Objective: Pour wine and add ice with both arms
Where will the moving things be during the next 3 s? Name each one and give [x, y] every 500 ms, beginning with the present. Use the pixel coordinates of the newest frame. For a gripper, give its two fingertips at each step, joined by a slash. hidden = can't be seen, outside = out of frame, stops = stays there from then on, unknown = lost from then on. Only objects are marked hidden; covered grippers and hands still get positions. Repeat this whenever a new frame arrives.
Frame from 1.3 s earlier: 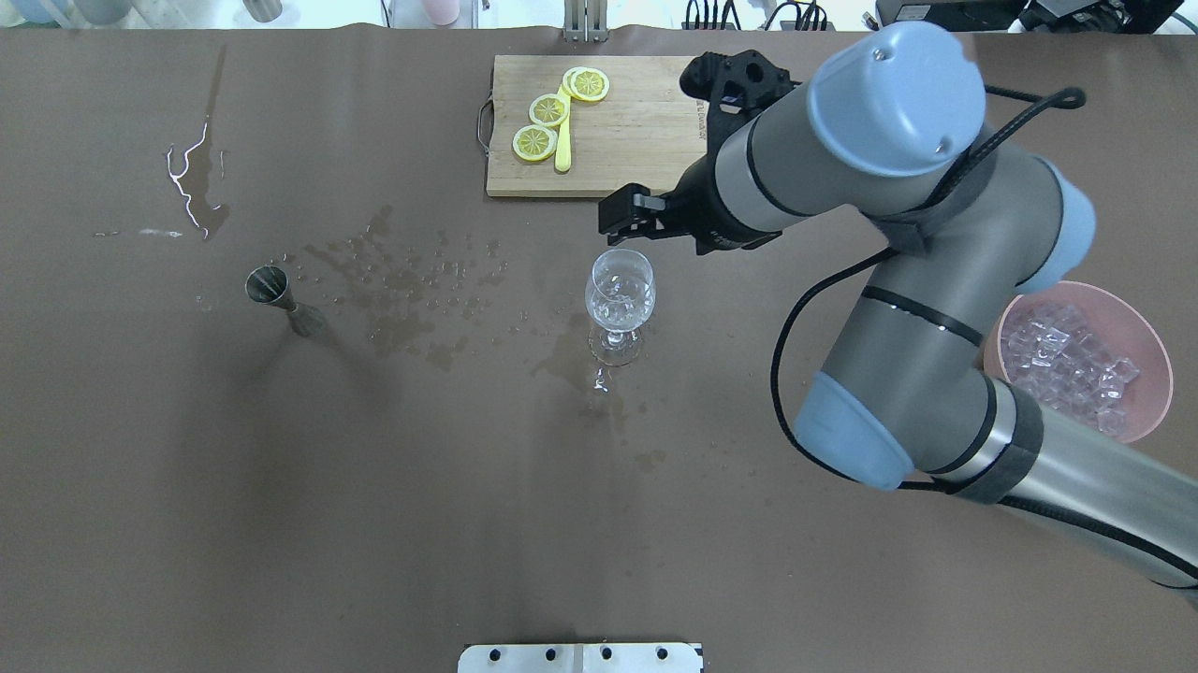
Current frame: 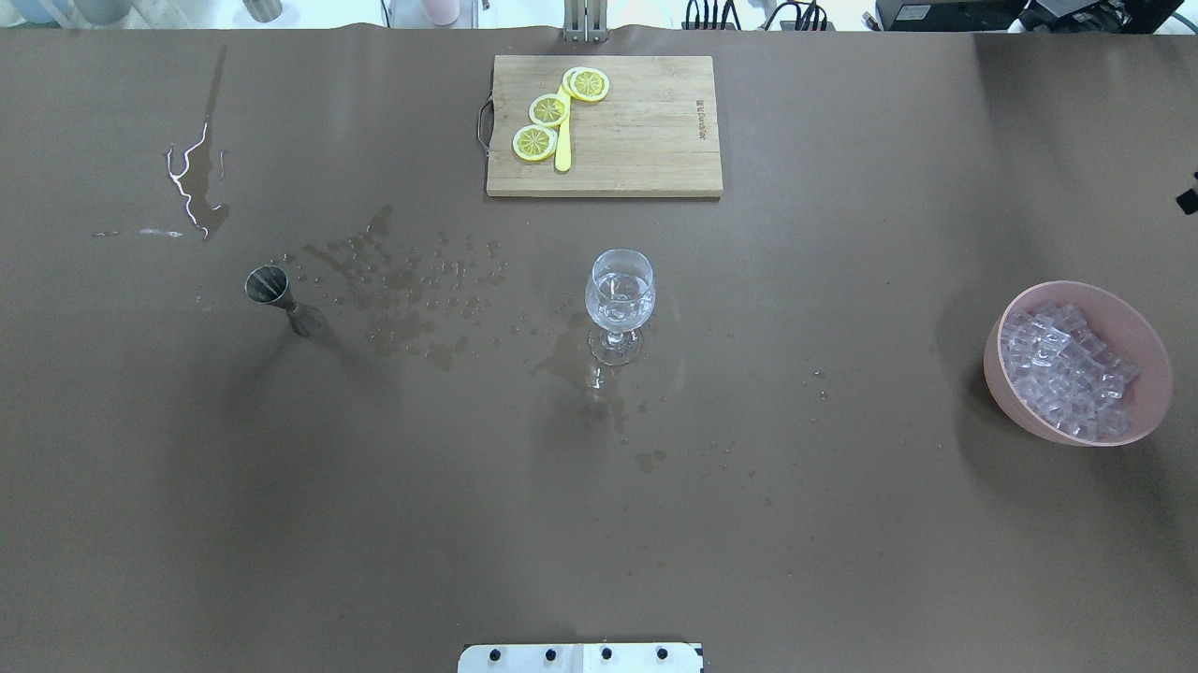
robot's right gripper: [1183, 211]/outside outside outside outside stops

